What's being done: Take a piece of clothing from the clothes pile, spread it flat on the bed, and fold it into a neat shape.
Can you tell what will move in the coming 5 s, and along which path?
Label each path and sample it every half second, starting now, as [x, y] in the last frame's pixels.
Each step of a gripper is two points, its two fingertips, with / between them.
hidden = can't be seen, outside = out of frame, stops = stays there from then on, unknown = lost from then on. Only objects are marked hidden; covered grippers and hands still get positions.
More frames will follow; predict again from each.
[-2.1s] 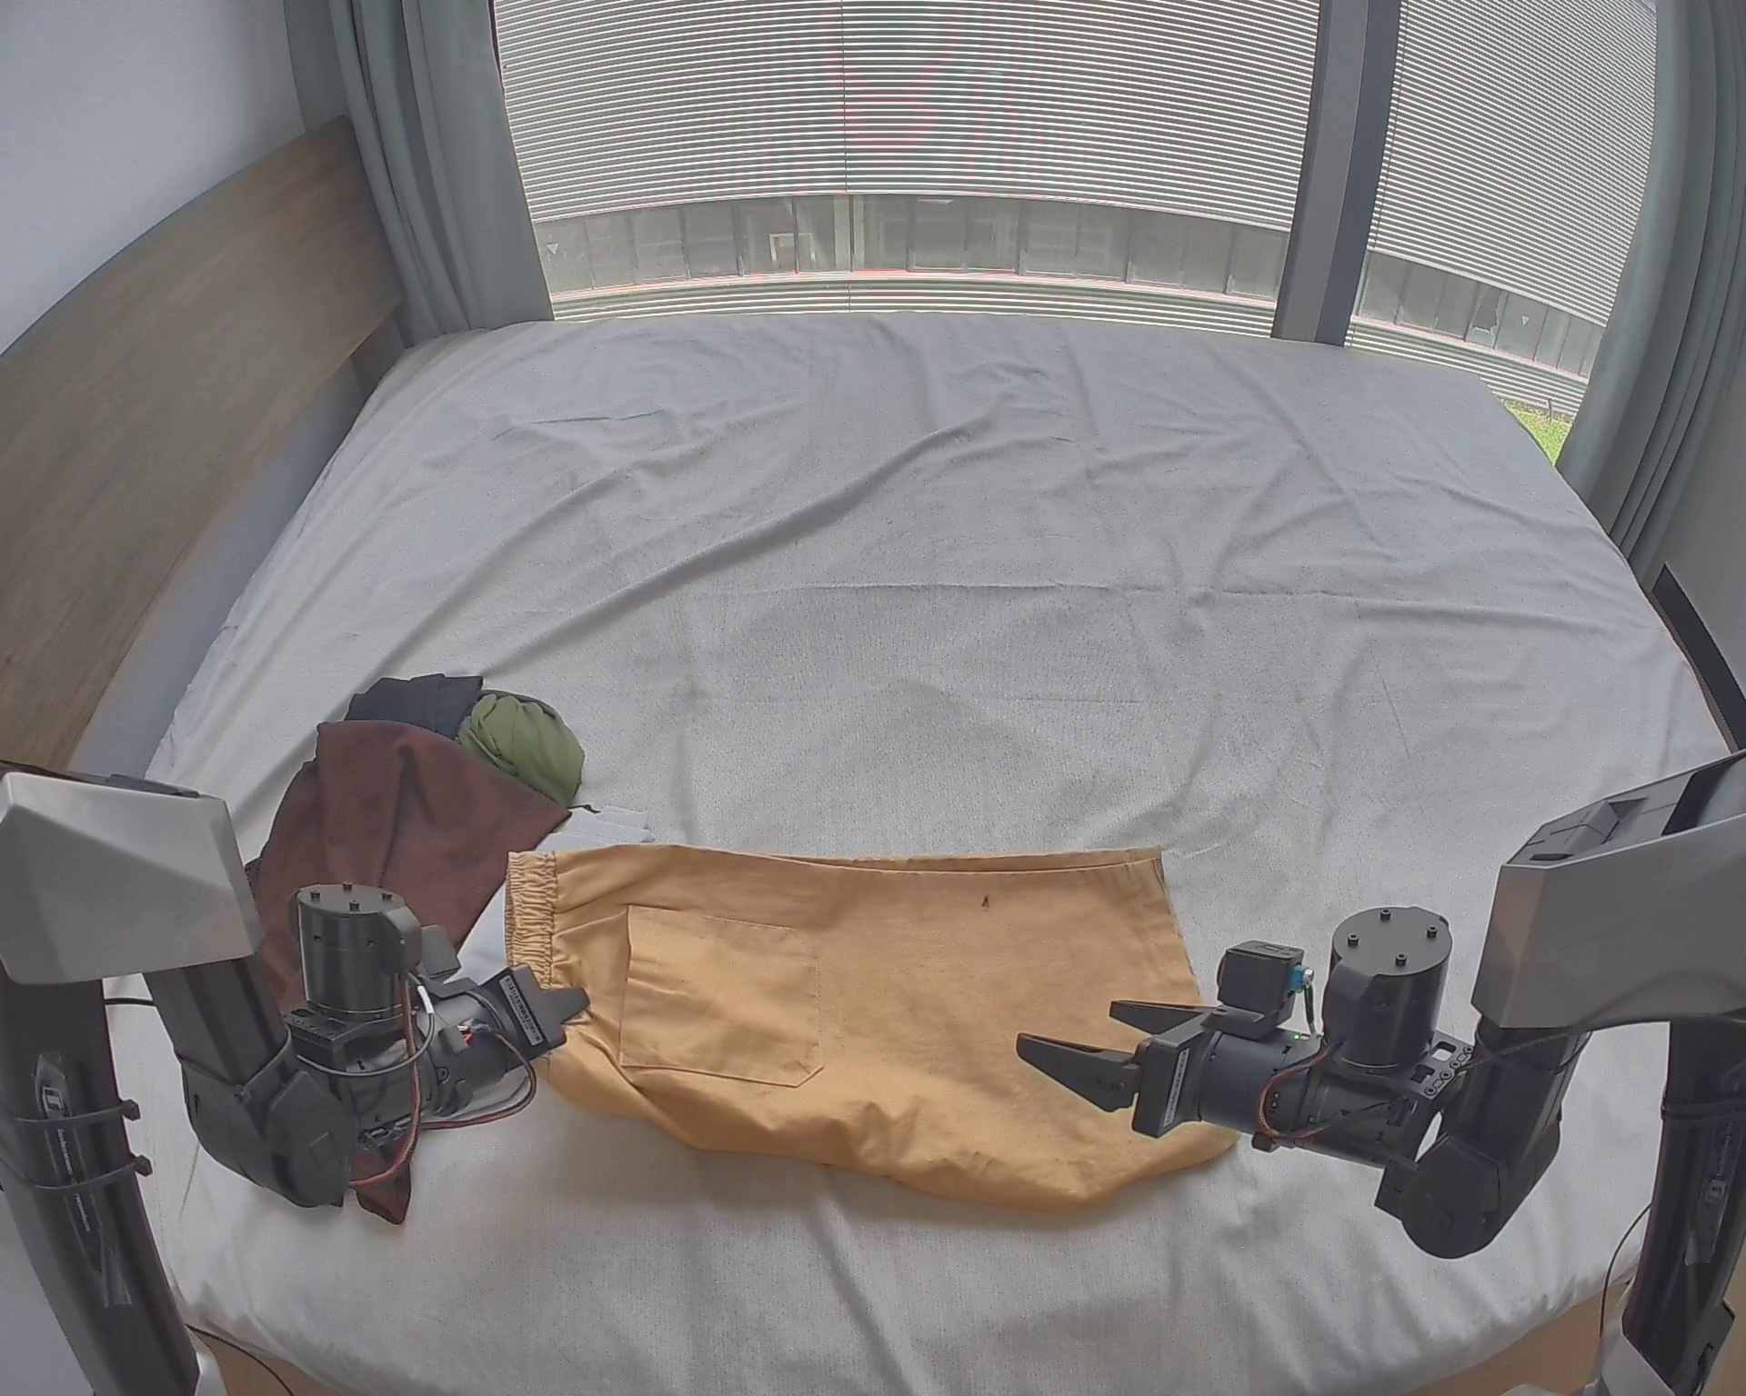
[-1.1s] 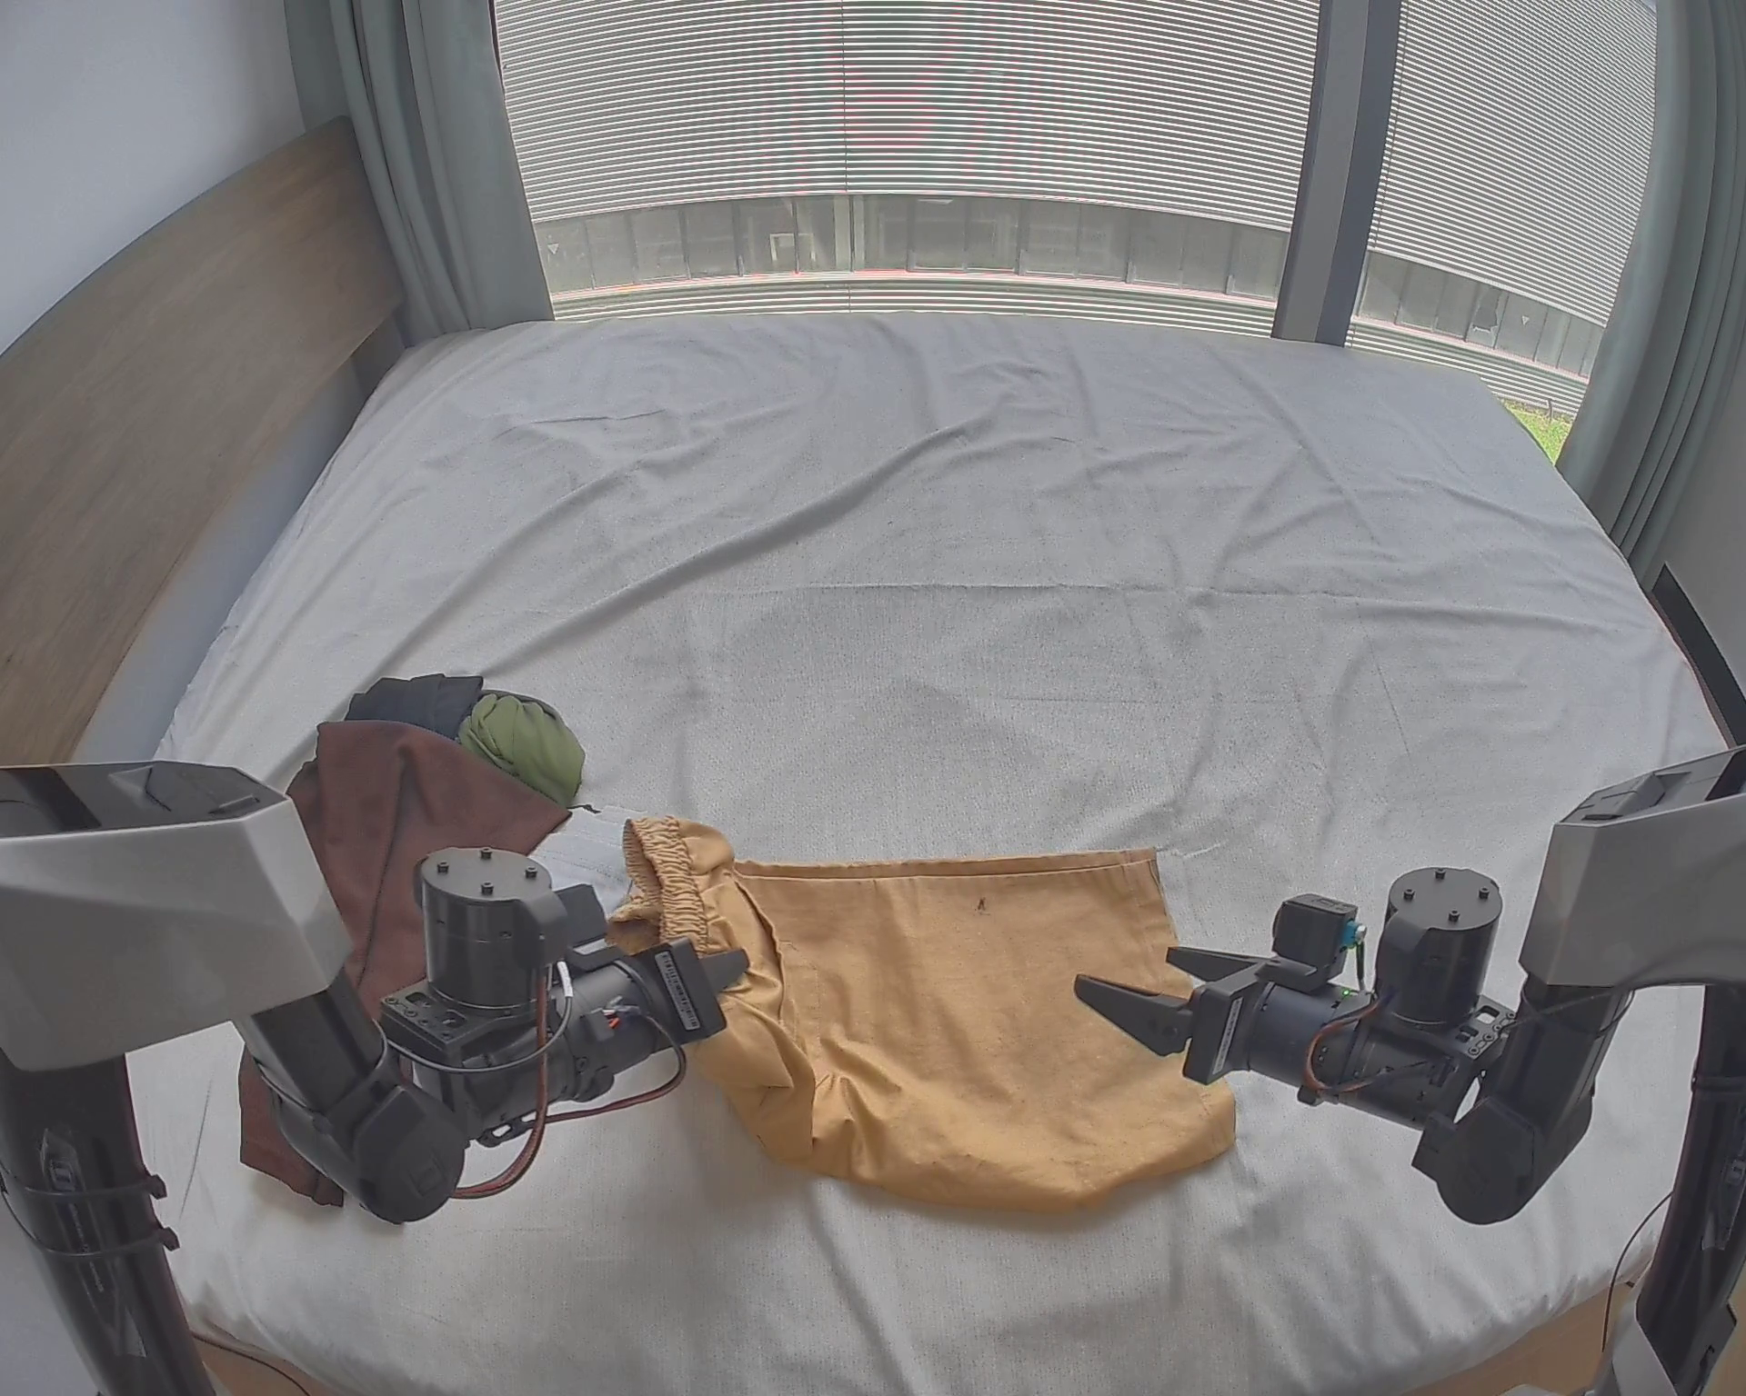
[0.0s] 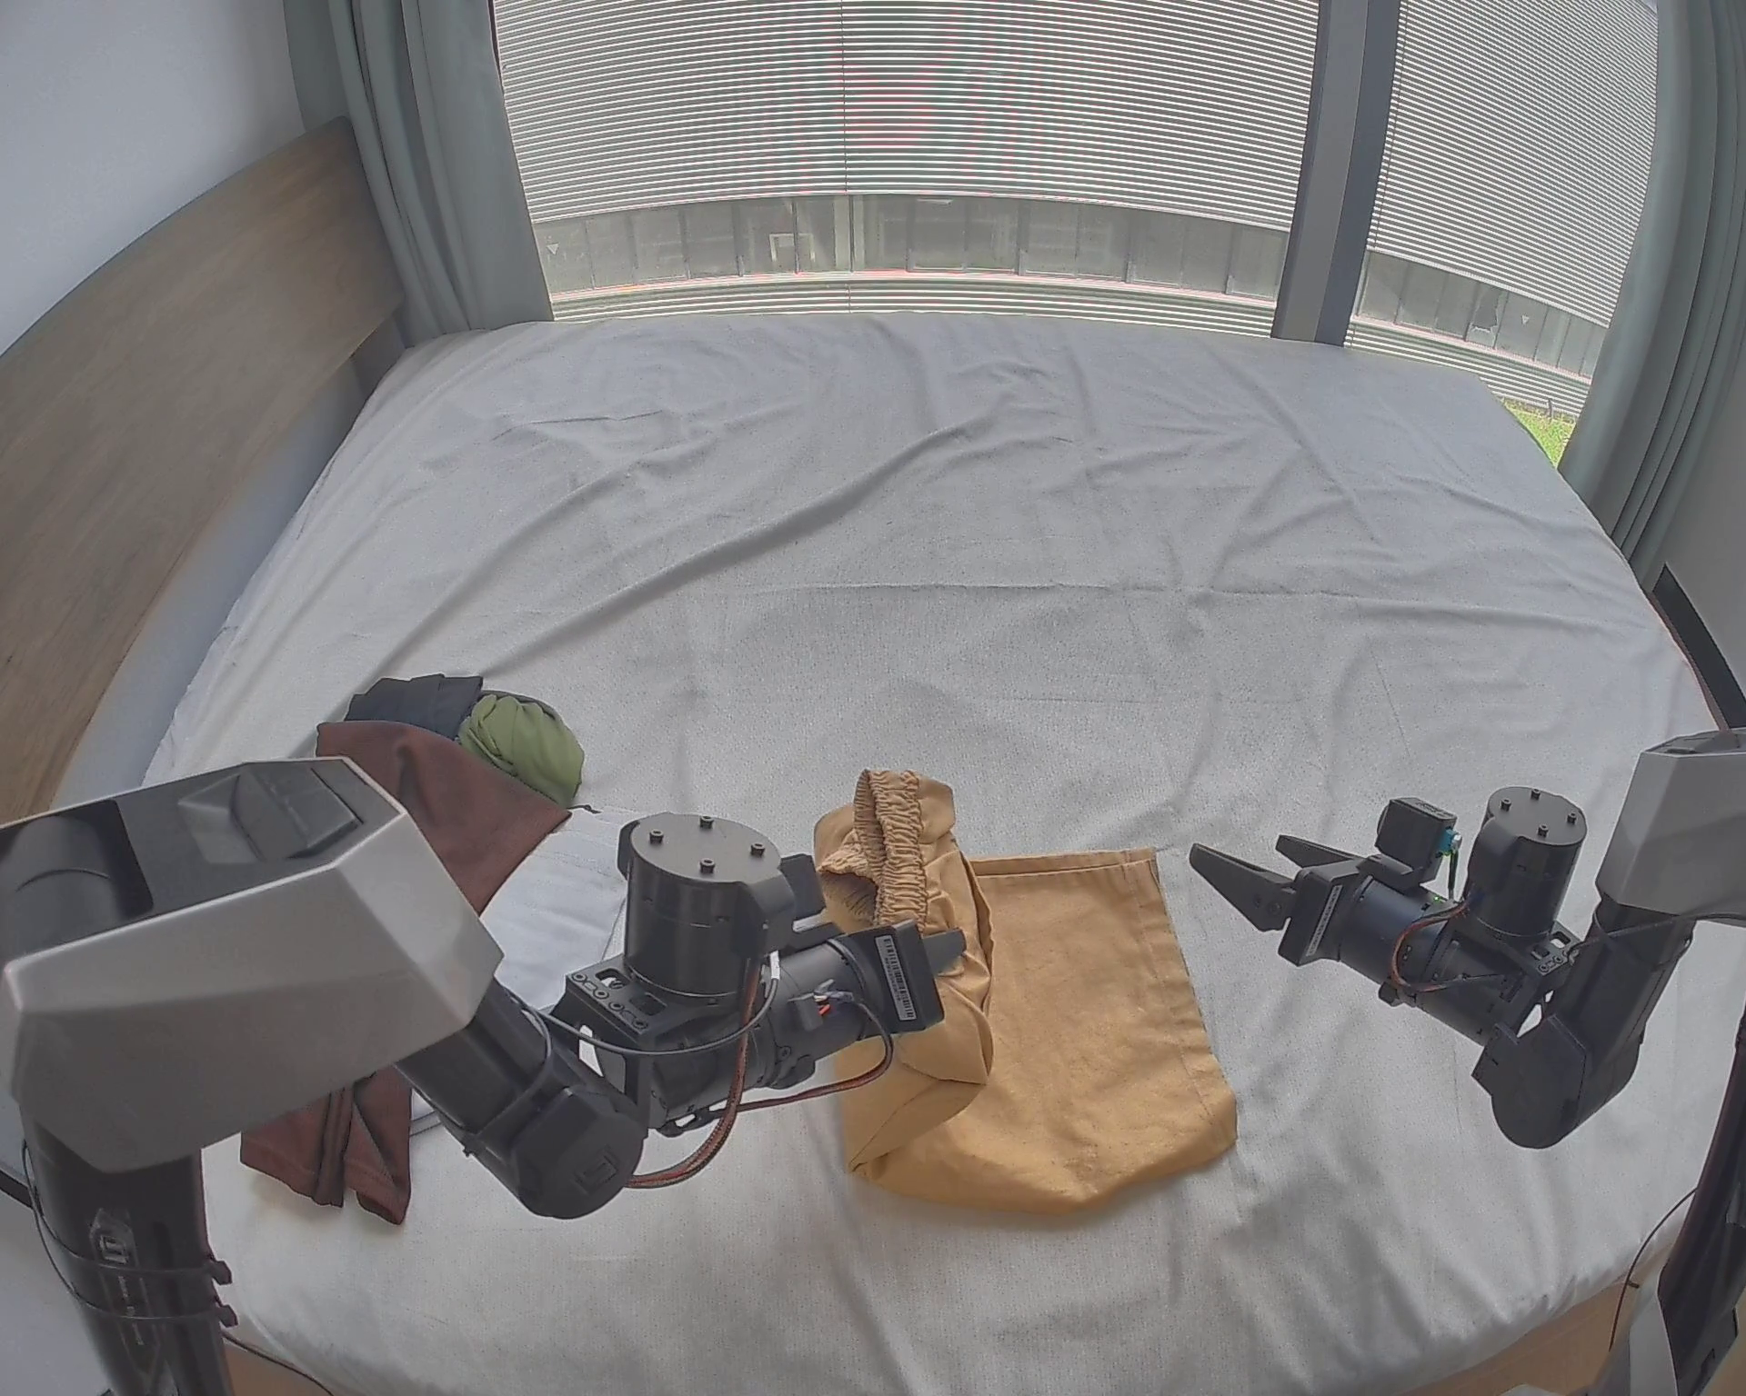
robot's left gripper: [936, 937]/[953, 933] [1010, 956]/[1027, 953] [1027, 987]/[1044, 985] [1027, 984]/[1076, 978] [981, 985]/[1108, 967] [831, 979]/[954, 955] [643, 938]/[755, 913] [560, 923]/[674, 923] [555, 948]/[667, 957] [561, 956]/[674, 966] [568, 960]/[681, 971]
robot's right gripper: [1199, 844]/[1284, 835] [1232, 808]/[1315, 806] [1236, 803]/[1318, 801] [1236, 804]/[1318, 802] [1232, 814]/[1315, 812] [1201, 862]/[1286, 854] [1169, 923]/[1256, 909] [1168, 1016]/[1257, 995] [1176, 1082]/[1261, 1067] [1136, 1093]/[1216, 1094] [1100, 1093]/[1180, 1098]

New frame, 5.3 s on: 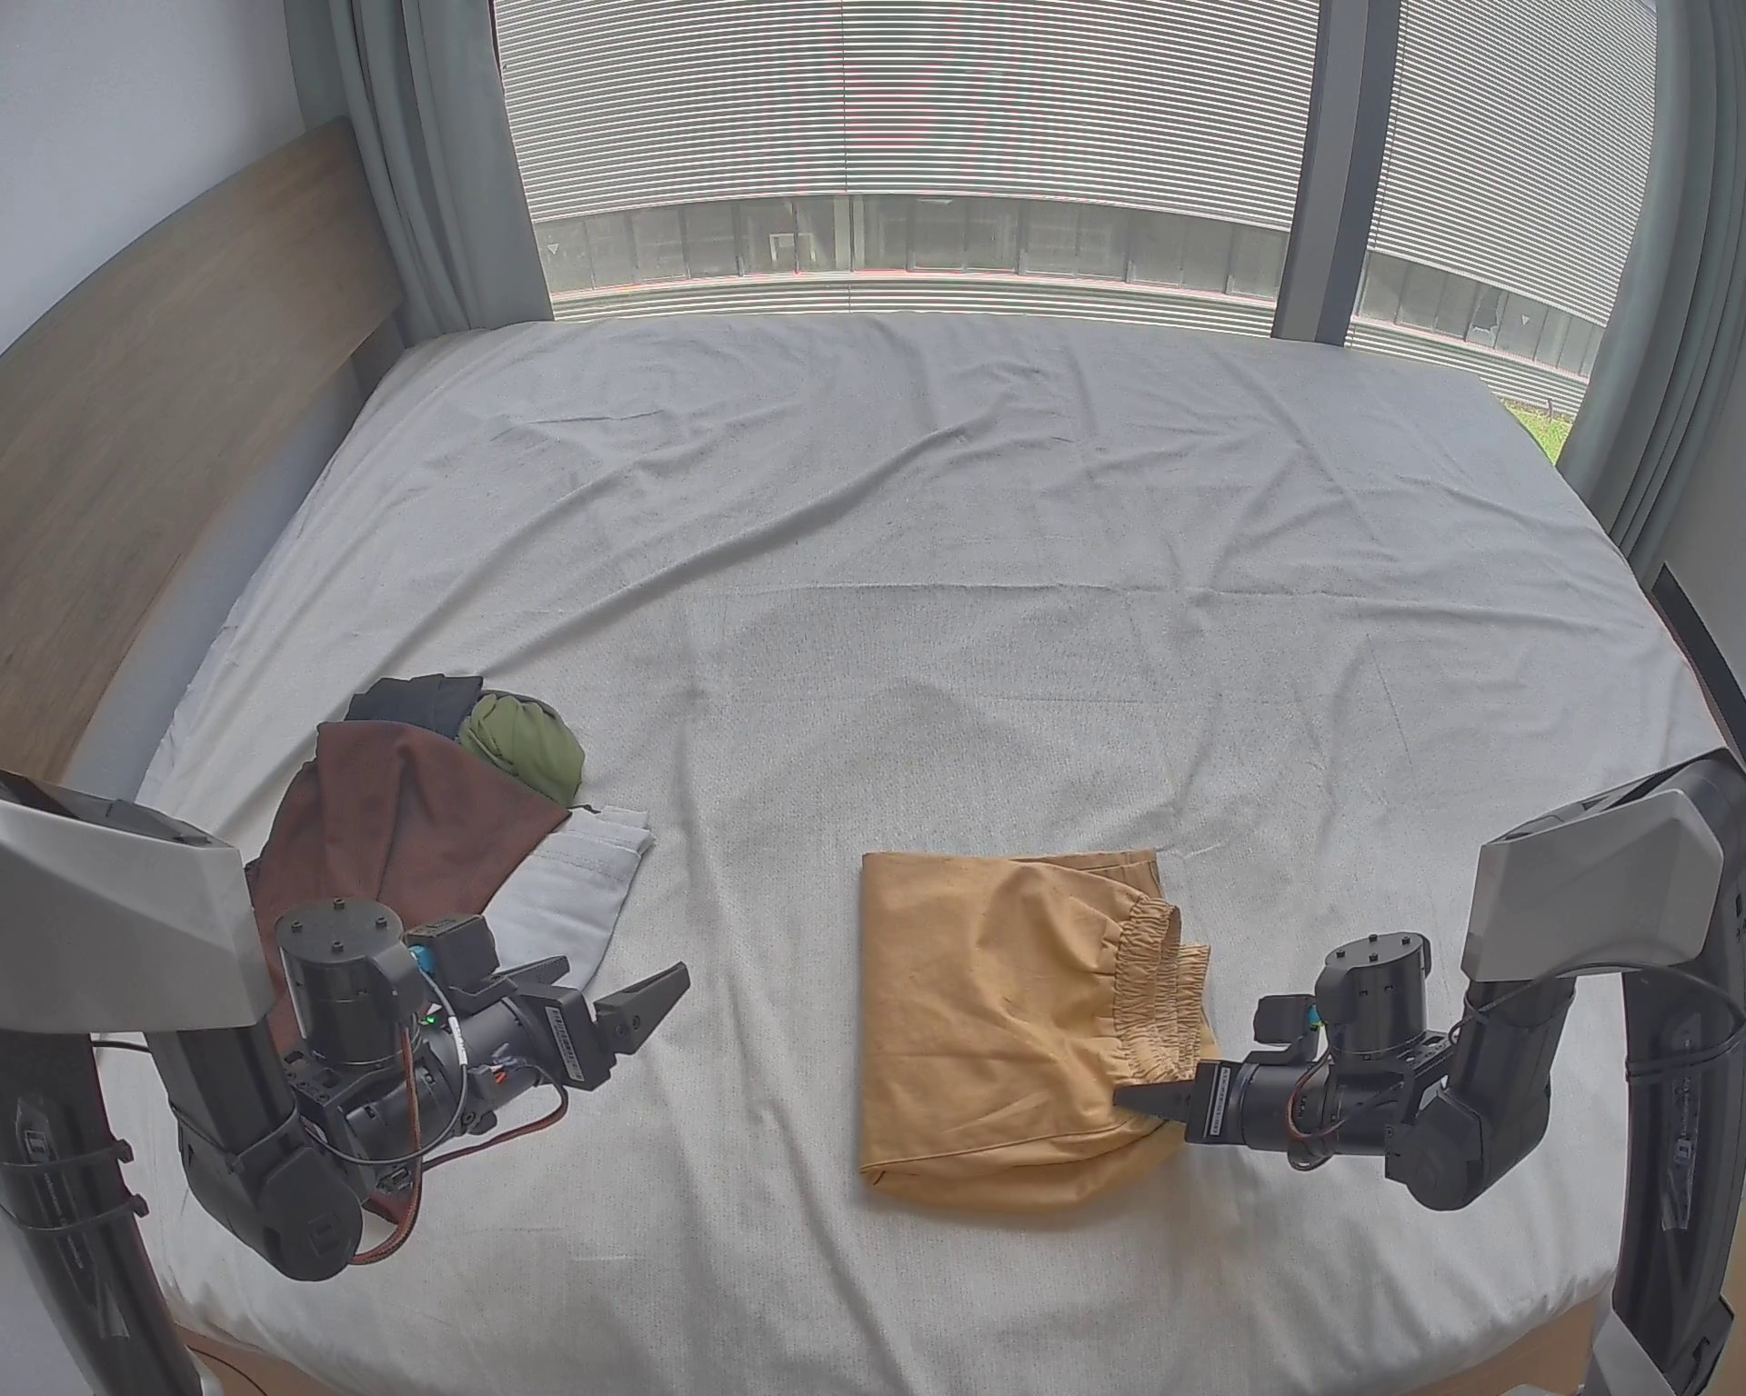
tan shorts: [1029, 1028] [1010, 1004] [991, 981] [972, 906] [952, 817] [931, 729] [911, 672] [906, 720] [925, 804] [938, 823] [952, 834]
robot's right gripper: [1116, 1085]/[1162, 1090] [1106, 1026]/[1118, 1028] [1069, 970]/[1080, 972] [1063, 882]/[1073, 885] [1042, 722]/[1053, 729] [1008, 619]/[1020, 628] [974, 574]/[986, 584] [950, 598]/[962, 606] [1002, 780]/[1014, 783] [1016, 861]/[1033, 865] [1007, 922]/[1080, 935]

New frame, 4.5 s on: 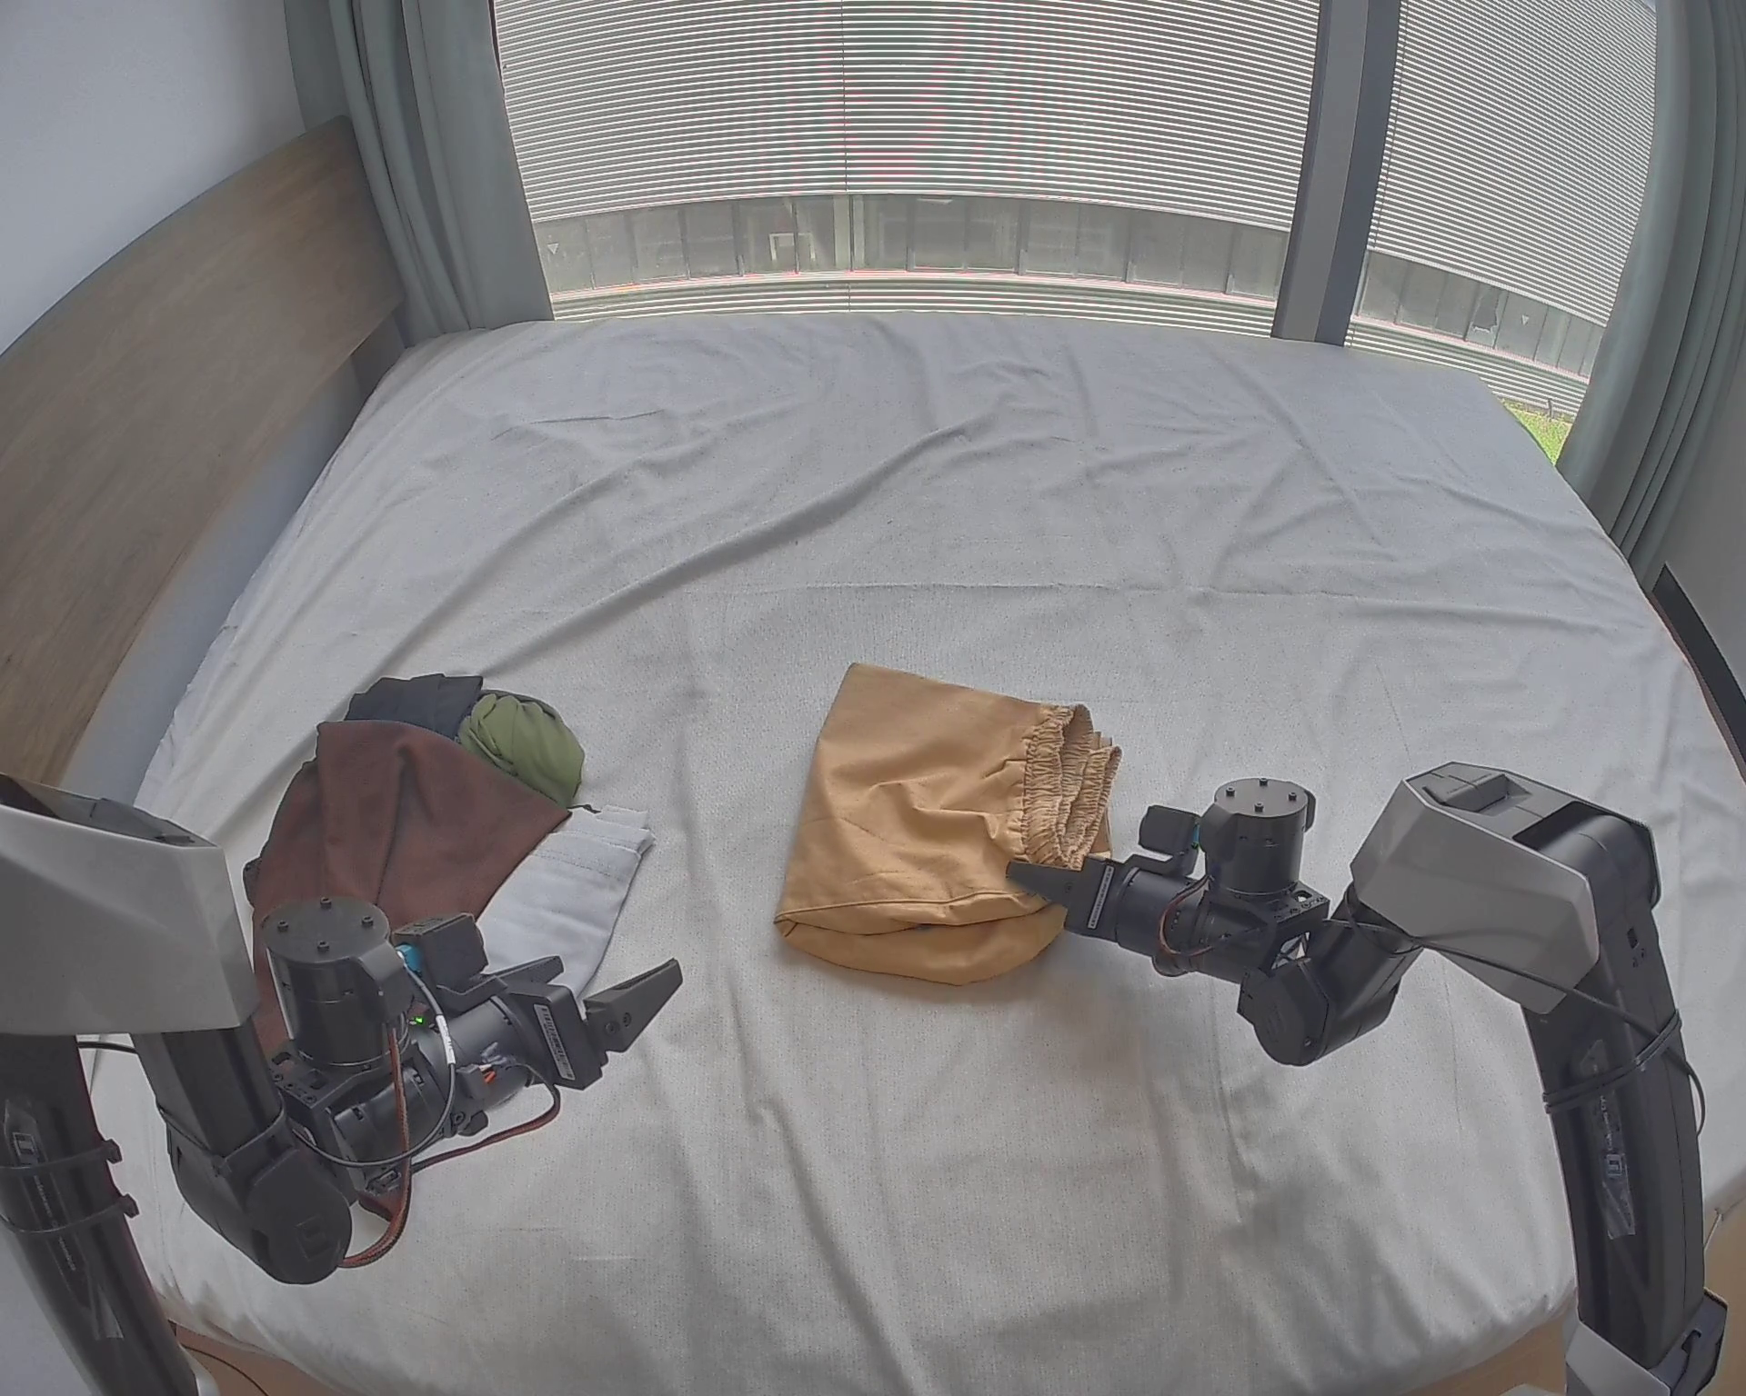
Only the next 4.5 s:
robot's left gripper: [560, 959]/[673, 967] [560, 957]/[673, 965] [560, 954]/[672, 961] [559, 953]/[672, 960] [560, 952]/[672, 959] [564, 923]/[675, 923] [500, 778]/[621, 807] [207, 838]/[278, 884] [76, 962]/[119, 1050] [100, 1132]/[202, 1231]
robot's right gripper: [1016, 861]/[1033, 865] [1007, 922]/[1080, 935] [934, 991]/[1019, 986] [919, 729]/[996, 755] [973, 838]/[1046, 859] [1007, 786]/[1086, 804] [1230, 693]/[1310, 684] [1606, 816]/[1639, 759] [1636, 1182]/[1682, 1064] [1669, 1139]/outside

